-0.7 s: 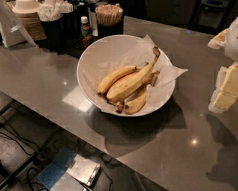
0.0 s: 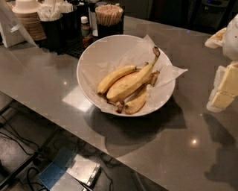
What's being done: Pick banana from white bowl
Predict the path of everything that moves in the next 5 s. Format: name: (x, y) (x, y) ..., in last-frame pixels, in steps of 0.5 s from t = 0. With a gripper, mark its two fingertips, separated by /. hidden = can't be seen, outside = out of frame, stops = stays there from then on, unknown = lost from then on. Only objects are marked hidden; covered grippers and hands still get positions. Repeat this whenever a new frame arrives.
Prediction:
robot gripper: (213, 110)/(207, 45) (196, 109)/(181, 47) (180, 108)/(155, 49) (168, 107)/(141, 49) (154, 104)/(127, 49) (143, 103)/(112, 51) (139, 103)/(101, 56) (136, 102)/(95, 58) (138, 98)/(102, 54) (144, 94)/(112, 51) (150, 95)/(121, 53)

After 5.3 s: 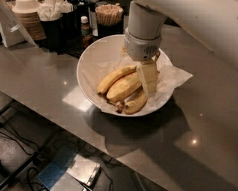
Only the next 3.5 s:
long-stemmed yellow banana: (132, 82) (132, 82) (132, 82) (130, 83) (128, 84) (133, 82) (138, 78) (137, 77)
robot gripper: (151, 97)/(122, 54) (150, 101)/(124, 62) (148, 105)/(125, 66) (144, 98)/(129, 71) (140, 92)/(134, 76) (148, 89)/(143, 73) (154, 88)/(151, 70) (156, 87)/(153, 66)

